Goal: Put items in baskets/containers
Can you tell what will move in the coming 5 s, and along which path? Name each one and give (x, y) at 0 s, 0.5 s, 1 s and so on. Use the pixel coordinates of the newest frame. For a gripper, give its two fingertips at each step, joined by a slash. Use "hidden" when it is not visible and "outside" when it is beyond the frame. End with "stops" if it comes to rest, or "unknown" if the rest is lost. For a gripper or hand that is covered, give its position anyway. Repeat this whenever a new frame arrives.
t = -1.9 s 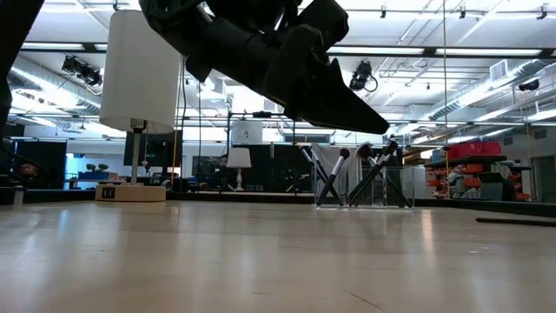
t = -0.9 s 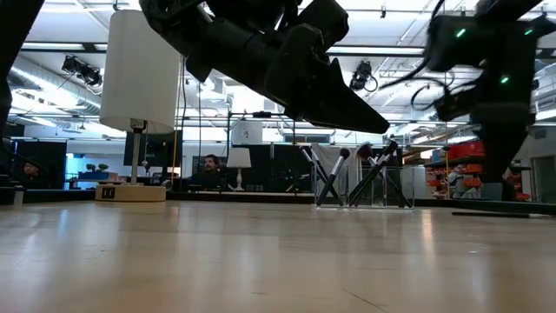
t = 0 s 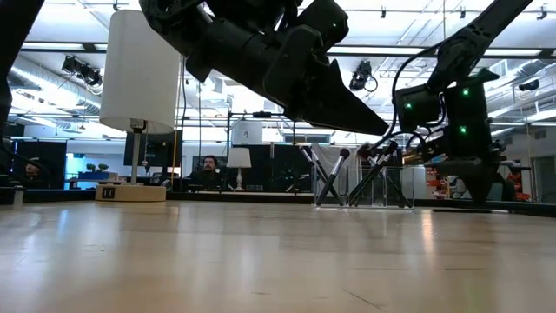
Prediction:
slim black makeup brush: (473, 211) (460, 210) (452, 209) (445, 208) stops
robot's left gripper: (384, 130)/(385, 129) (384, 130)/(385, 129) (384, 130)/(385, 129) (383, 131)/(384, 130) (383, 131)/(384, 130) (338, 91)/(337, 89) (307, 72)/(302, 67) outside outside outside (363, 150)/(383, 144)
robot's right gripper: (481, 203)/(482, 202) (442, 196)/(442, 195) (449, 200)/(449, 200) (446, 200)/(446, 200) (457, 204)/(457, 204) (466, 188)/(466, 188) (523, 138)/(521, 139) outside outside outside (454, 235)/(454, 235)

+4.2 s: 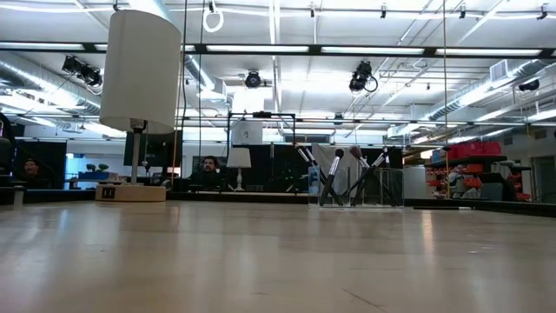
black and silver makeup brush: hidden hidden hidden (354, 223) (337, 215) (377, 93) (379, 45) (376, 46) (392, 46) (377, 95) (361, 135)
robot's left gripper: outside outside (347, 193)/(369, 203) (344, 243)/(347, 250) (341, 243)/(341, 244) (383, 87)/(385, 86) (386, 41)/(388, 39) (380, 53)/(382, 50) (366, 94)/(377, 87) (348, 139)/(365, 132) (349, 138)/(364, 131)
robot's right gripper: outside (473, 271)/(473, 271) (444, 238)/(444, 238) (424, 219)/(424, 219) (435, 143)/(431, 144) (495, 102)/(477, 116) (420, 18)/(416, 39) (384, 25)/(382, 33) (393, 24)/(393, 25) (378, 80)/(378, 80) (347, 135)/(347, 135)

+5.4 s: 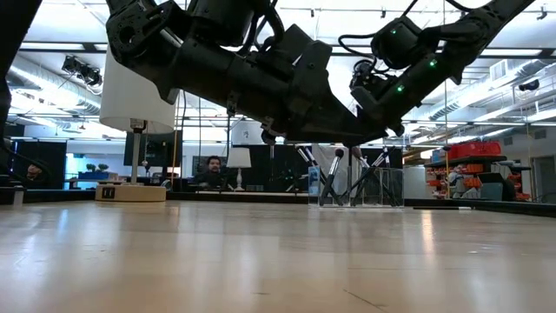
black and silver makeup brush: (350, 162) (359, 174) (366, 177) (366, 177) (366, 177) (366, 177) (363, 177) (358, 177) stops
robot's left gripper: (349, 139)/(364, 132) (349, 139)/(364, 132) (349, 139)/(364, 132) (349, 139)/(364, 132) (352, 136)/(367, 128) (354, 133)/(369, 125) (354, 132)/(369, 124) (354, 132)/(369, 124) (355, 129)/(370, 120) (359, 93)/(369, 83) (357, 90)/(361, 75)
robot's right gripper: (345, 143)/(348, 144) (368, 117)/(377, 121) (423, 117)/(431, 117) (433, 170)/(445, 169) (427, 188)/(441, 187) (428, 195)/(442, 195) (433, 202)/(446, 200) (430, 198)/(443, 197) (418, 199)/(431, 200) (430, 199)/(447, 202) (441, 214)/(462, 215)

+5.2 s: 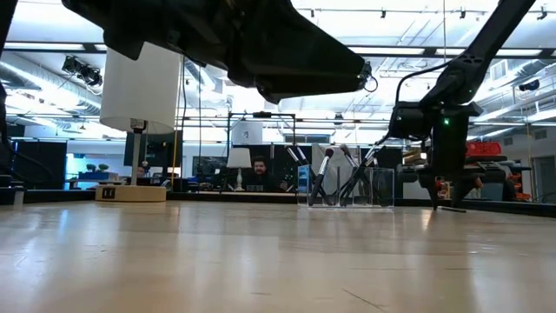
slim black makeup brush: (451, 209) (445, 204) (449, 181) (437, 139) (419, 24) (394, 12) (395, 10) (377, 39) (340, 91) (327, 143) (323, 172)
robot's left gripper: (357, 84)/(359, 68) (354, 95)/(360, 78) (349, 96)/(357, 78) (347, 64)/(358, 46) (373, 11)/outside outside outside outside (341, 73)/(342, 72) (335, 120)/(337, 119) (317, 133)/(326, 132)
robot's right gripper: (443, 214)/(460, 214) (453, 216)/(454, 216) (445, 184)/(445, 184) (425, 140)/(426, 140) (413, 23)/(413, 23) outside outside (384, 18)/(384, 22) (430, 75)/(433, 90) (430, 86)/(432, 102) (431, 86)/(432, 103)

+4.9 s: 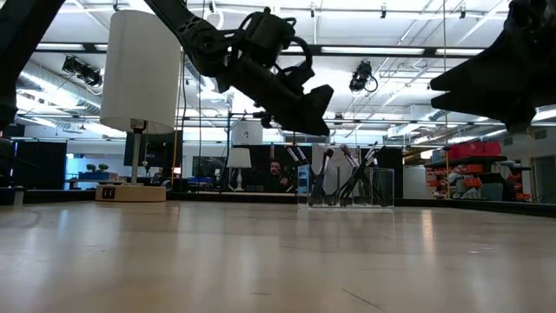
robot's left gripper: (323, 132)/(329, 132) (294, 87)/(305, 84) (319, 139)/(329, 139) (302, 172)/(306, 172) (293, 154)/(293, 155) (273, 131)/(273, 131) (206, 79)/(206, 79) (167, 76)/(167, 75) (154, 63)/(153, 63) (154, 71)/(154, 71) (151, 74)/(151, 73)
robot's right gripper: (431, 86)/(432, 103) (432, 89)/(432, 105) (411, 136)/(412, 149) (429, 98)/(425, 109) (444, 76)/(437, 87) (431, 73)/(431, 74) (463, 73)/(463, 73) (492, 75)/(492, 75) (499, 53)/(498, 53) (460, 77)/(460, 77) (451, 77)/(451, 77)

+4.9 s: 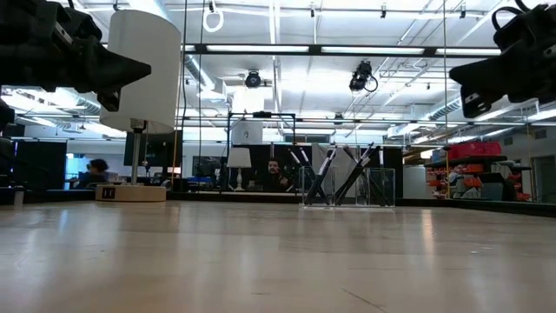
robot's right gripper: (453, 75)/(453, 75) (448, 83)/(447, 84) (453, 73)/(451, 74) (453, 65)/(451, 66) stops

